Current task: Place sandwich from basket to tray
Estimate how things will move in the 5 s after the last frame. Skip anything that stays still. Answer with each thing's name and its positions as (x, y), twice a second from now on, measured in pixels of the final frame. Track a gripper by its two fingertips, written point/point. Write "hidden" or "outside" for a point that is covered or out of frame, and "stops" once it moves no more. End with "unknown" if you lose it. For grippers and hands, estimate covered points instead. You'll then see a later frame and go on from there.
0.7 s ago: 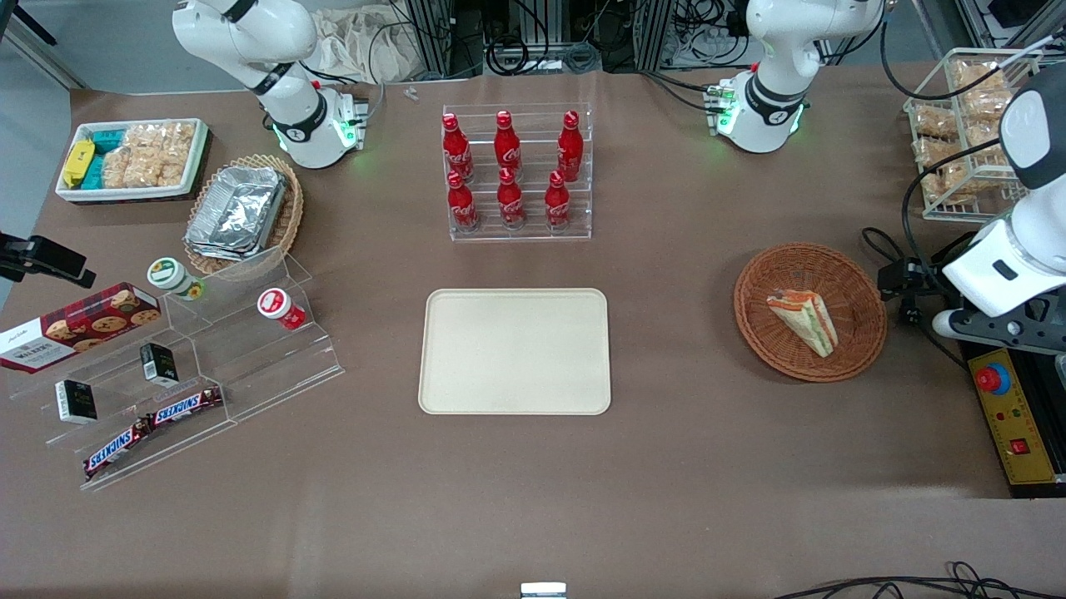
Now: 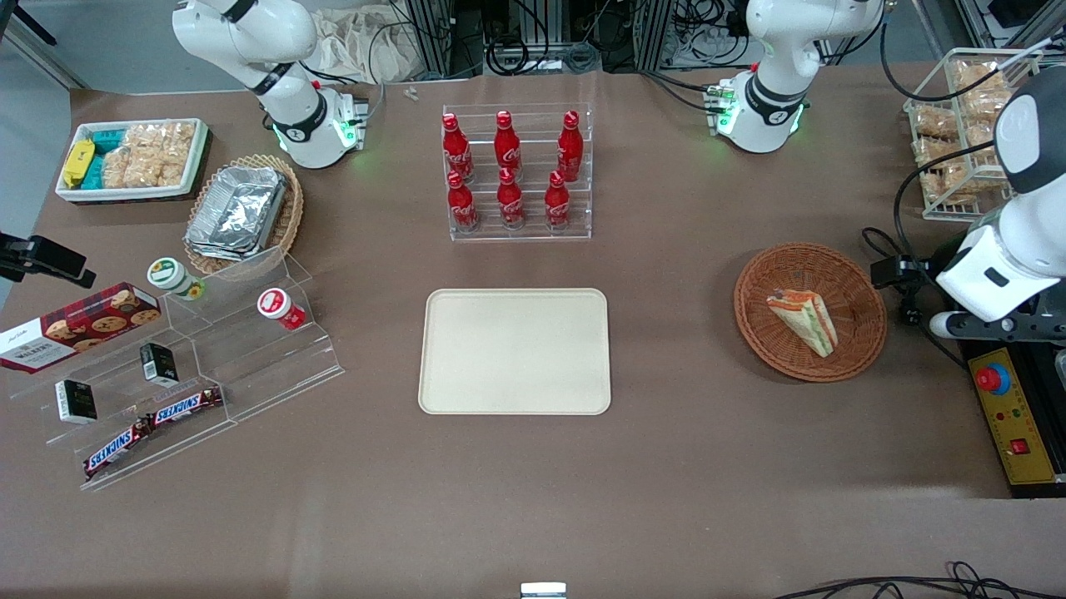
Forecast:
wrapped triangular sandwich: (806, 319) (806, 319) (806, 319) (806, 319) (806, 319) (806, 319) (806, 319) (807, 319) (809, 318) (811, 312) (791, 295)
gripper: (875, 290)/(939, 291) (850, 305)/(905, 294) (835, 328)/(872, 300) (829, 322)/(859, 290) (820, 322)/(847, 290) (814, 321)/(842, 289) (821, 326)/(846, 293) (808, 323)/(833, 289) (803, 321)/(826, 295) (817, 314)/(827, 303) (802, 290)/(810, 283)

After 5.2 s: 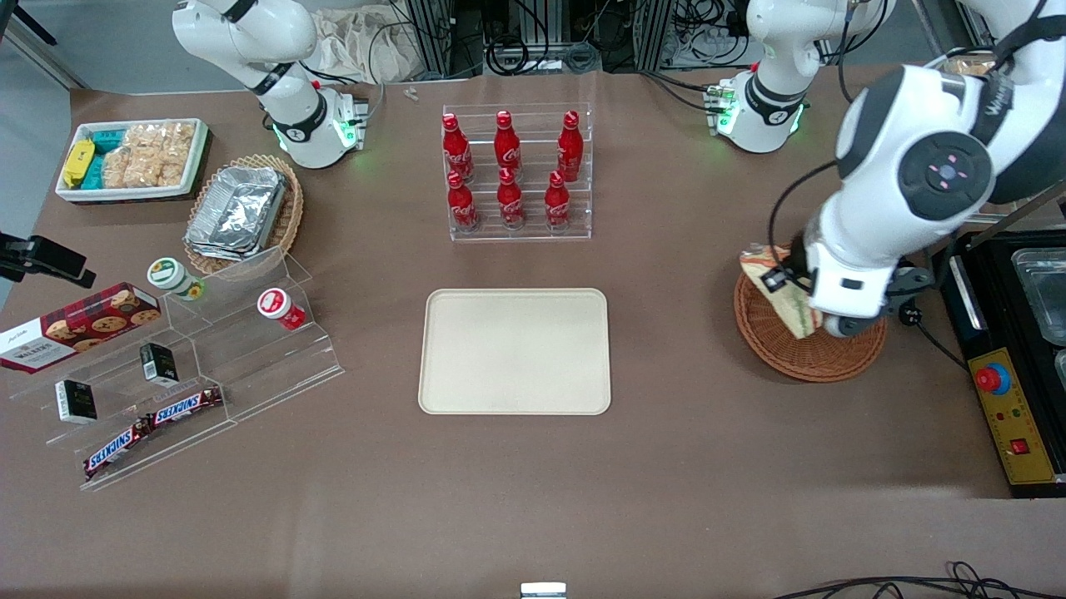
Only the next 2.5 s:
wrapped triangular sandwich: (781, 288) (668, 336) (581, 366) (564, 356) stops
gripper: (782, 282)/(791, 276) (639, 328)/(649, 325) (567, 355)/(576, 354) (558, 344)/(567, 343) (557, 346)/(594, 340) (624, 351)/(676, 334)

